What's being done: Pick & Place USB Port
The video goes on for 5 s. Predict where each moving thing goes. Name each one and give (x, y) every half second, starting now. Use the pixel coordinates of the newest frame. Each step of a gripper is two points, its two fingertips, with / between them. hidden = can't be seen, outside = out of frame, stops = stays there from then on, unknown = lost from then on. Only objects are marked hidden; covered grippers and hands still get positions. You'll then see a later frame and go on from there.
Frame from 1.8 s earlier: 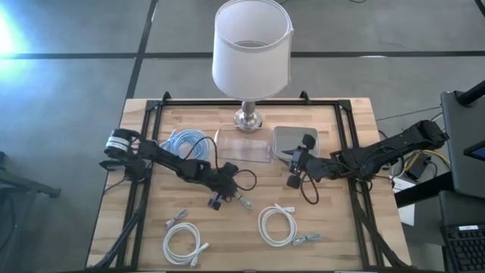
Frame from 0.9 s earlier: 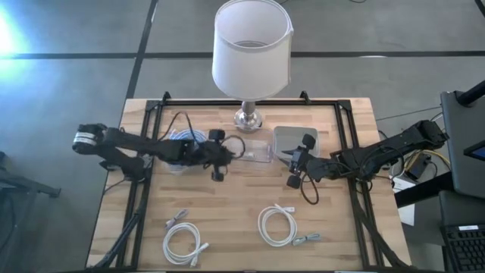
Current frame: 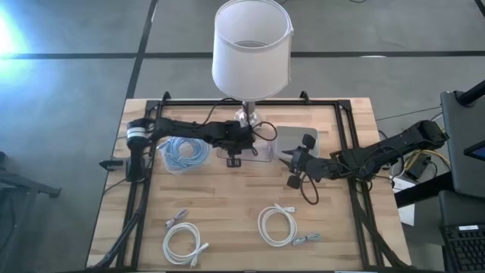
small grey bundled USB cable: (244, 146) hidden hidden (243, 159) stops
robot's left gripper: (237, 146)/(237, 147) (239, 142)/(240, 146) (237, 159)/(237, 165) (219, 175)/(218, 181) (180, 203)/(182, 210) (179, 208)/(181, 215) (179, 210)/(182, 216) (188, 208)/(188, 209) (213, 189)/(213, 190) (237, 156)/(237, 157) (229, 143)/(230, 143)

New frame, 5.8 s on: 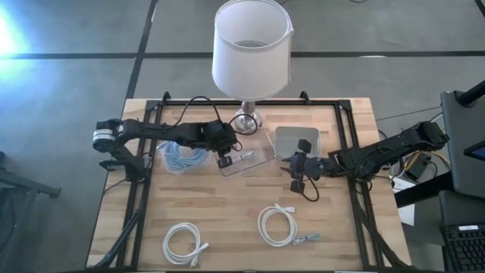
small grey bundled USB cable: (307, 239) (307, 239) (307, 239) (307, 239) (307, 239) hidden hidden hidden hidden (279, 195) (252, 150)
robot's left gripper: (230, 145)/(230, 146) (230, 144)/(230, 147) (235, 141)/(236, 145) (238, 133)/(239, 138) (231, 126)/(232, 132) stops
robot's right gripper: (280, 167)/(281, 162) (280, 167)/(281, 162) (280, 167)/(281, 162) (280, 167)/(281, 162) (277, 181)/(277, 173) (289, 208)/(289, 199) (304, 239)/(304, 230) (310, 243)/(308, 235) (309, 236)/(309, 236) (281, 193)/(281, 192) (255, 147)/(255, 147)

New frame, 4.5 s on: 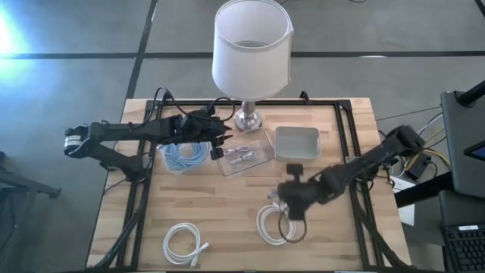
small grey bundled USB cable: (279, 195) (252, 150) (252, 150) hidden hidden (253, 160) stops
white coiled cable: (276, 224) (276, 224) (276, 224) (276, 224) (276, 224) (276, 224) (276, 224) (276, 224) (275, 222) (275, 223) (286, 204)
robot's right gripper: (281, 193)/(281, 192) (255, 147)/(255, 147) (256, 155)/(256, 155) (255, 158)/(255, 155) (254, 157)/(254, 152) (262, 175)/(262, 168) (280, 200)/(281, 193) (284, 214)/(287, 208) (280, 210)/(283, 204) (278, 209)/(278, 209) (290, 190)/(290, 190)

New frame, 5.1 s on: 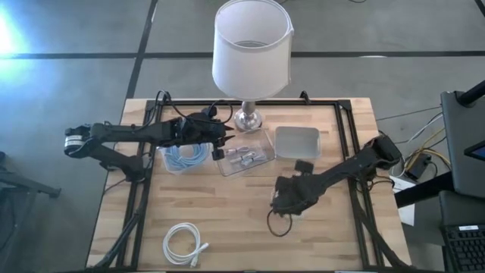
white coiled cable: (289, 199) (296, 160) (298, 148) (300, 140) stops
robot's left gripper: (233, 129)/(234, 134) (232, 129)/(234, 134) (232, 129)/(234, 134) (232, 129)/(234, 134) (232, 129)/(234, 134) (232, 129)/(234, 134) (230, 134)/(230, 140) (203, 165)/(203, 170) (189, 203)/(188, 208) (189, 221)/(188, 226) (187, 222)/(187, 227)
robot's right gripper: (294, 183)/(294, 183) (304, 150)/(304, 150) (316, 127)/(316, 126) (308, 129)/(308, 129) (307, 132)/(309, 129) (299, 128)/(303, 124) (288, 122)/(292, 118) (260, 139)/(261, 133) stops

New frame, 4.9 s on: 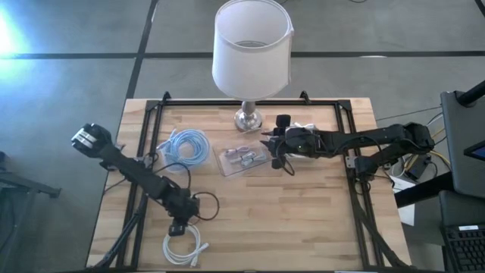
white coiled cable: (183, 244) (183, 248) (183, 249) (188, 232) (189, 231) (189, 232) (189, 234) (189, 234) (201, 218) (216, 195) (228, 174)
robot's left gripper: (187, 221)/(187, 226) (186, 227)/(186, 232) (190, 226)/(190, 231) (194, 204)/(194, 209) (196, 206)/(195, 211) (196, 209)/(196, 215) (196, 211)/(195, 218) (196, 212)/(195, 223) (198, 208)/(197, 209) (216, 173)/(216, 174) (227, 151)/(227, 152)
robot's right gripper: (261, 140)/(262, 134) (261, 140)/(262, 134) (261, 140)/(262, 134) (261, 140)/(262, 134) (261, 140)/(262, 134) (261, 140)/(262, 134) (261, 140)/(262, 134) (261, 139)/(262, 134) (260, 139)/(261, 134) (253, 156)/(252, 148) (251, 156)/(251, 146)

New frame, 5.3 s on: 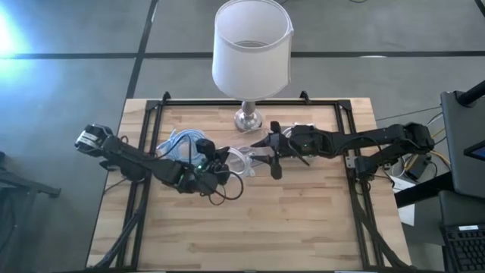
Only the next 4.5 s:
white coiled cable: (235, 162) (236, 155) (238, 151) (241, 148) (250, 146) (281, 142) (296, 143) (296, 144) (299, 143) (301, 143)
robot's left gripper: (228, 147)/(229, 148) (228, 139)/(228, 141) (231, 136)/(232, 138) (230, 136)/(231, 139) stops
robot's right gripper: (251, 156)/(251, 147) (252, 157)/(252, 148) (248, 152)/(249, 145) (249, 149)/(249, 146) (257, 145)/(257, 142) (286, 143)/(287, 140) (298, 150)/(299, 147) (295, 149)/(295, 147) (296, 145)/(296, 141) (303, 131)/(305, 125)

